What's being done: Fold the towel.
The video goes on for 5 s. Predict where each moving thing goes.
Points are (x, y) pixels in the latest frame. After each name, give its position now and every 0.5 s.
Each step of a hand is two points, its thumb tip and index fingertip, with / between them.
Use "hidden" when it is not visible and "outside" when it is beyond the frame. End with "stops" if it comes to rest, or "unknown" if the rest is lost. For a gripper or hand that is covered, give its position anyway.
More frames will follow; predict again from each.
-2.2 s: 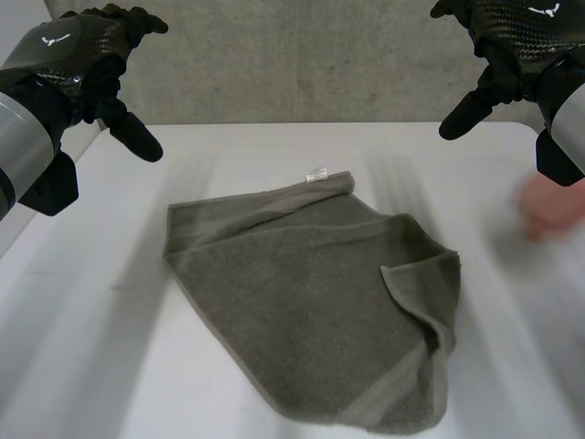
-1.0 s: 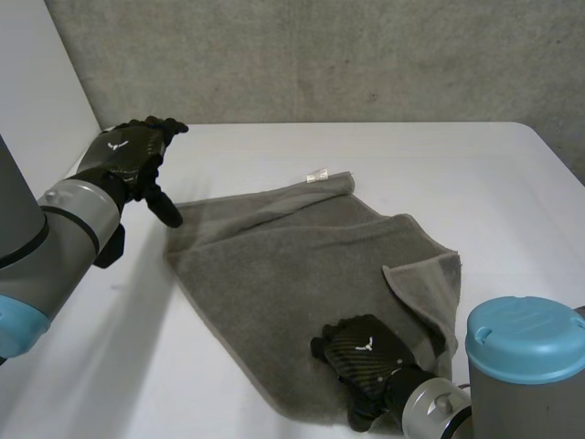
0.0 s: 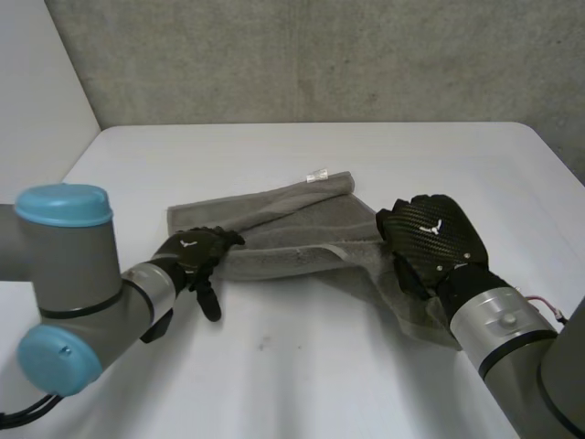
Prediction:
gray towel: (325, 247) (318, 168) (292, 184) (279, 231) (278, 237) (278, 239) (276, 249) (276, 252) (276, 253) (276, 253) (285, 173)
left robot hand: (214, 316)/(242, 241) (201, 149)/(210, 119) (195, 189)/(206, 160) (204, 282)/(221, 245) (205, 291)/(227, 250) (205, 305)/(229, 257) (151, 297)/(181, 235) (133, 300)/(166, 247) (127, 308)/(162, 271) (124, 301)/(154, 273) outside
right robot hand: (408, 286)/(384, 234) (427, 156)/(407, 106) (426, 178)/(403, 142) (424, 273)/(399, 235) (428, 322)/(405, 268) (448, 293)/(429, 250) (462, 291)/(441, 250) (466, 297)/(444, 254) (469, 302)/(444, 258) (469, 302)/(444, 258) outside

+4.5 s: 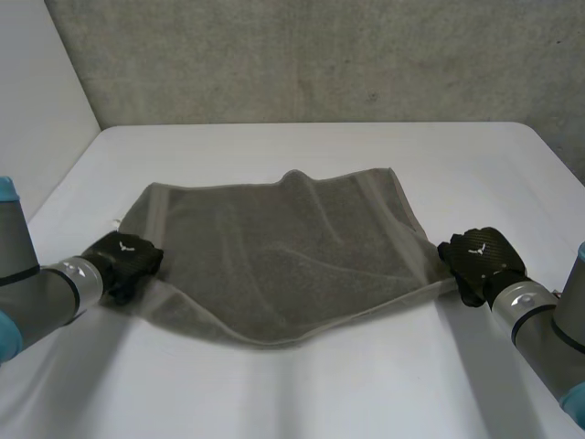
gray towel: (276, 253) (285, 173) (293, 94) (302, 14) (302, 114) (302, 215) (303, 246) (301, 240) (301, 241) (352, 247) (437, 259)
left robot hand: (124, 301)/(154, 273) outside outside outside outside (125, 251)/(140, 226) (140, 226)/(152, 202) (142, 195)/(156, 138) (144, 212)/(156, 127) (152, 234)/(159, 143) (154, 239)/(163, 147)
right robot hand: (469, 302)/(444, 258) outside outside outside outside (466, 236)/(446, 209) (443, 213)/(427, 184) (448, 185)/(432, 128) (469, 232)/(451, 177) outside outside

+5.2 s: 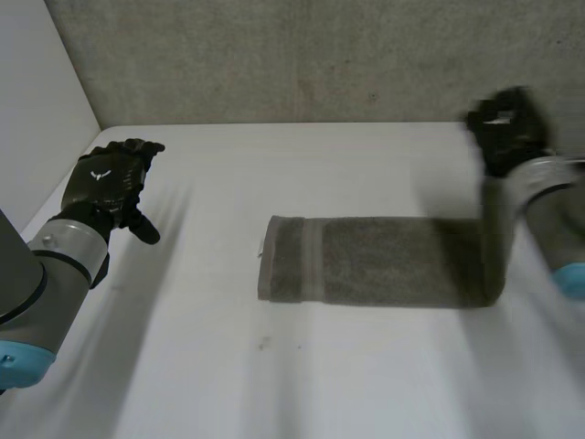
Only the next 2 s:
gray towel: (417, 254) (349, 262) stops
left robot hand: (154, 239)/(163, 147) (165, 240)/(176, 149) (285, 277)/(311, 197) (238, 267)/(259, 181) (200, 260)/(218, 169)
right robot hand: (491, 169)/(471, 125) (260, 288)/(251, 254) (441, 305)/(420, 242) (420, 276)/(397, 211) (402, 253)/(378, 187)

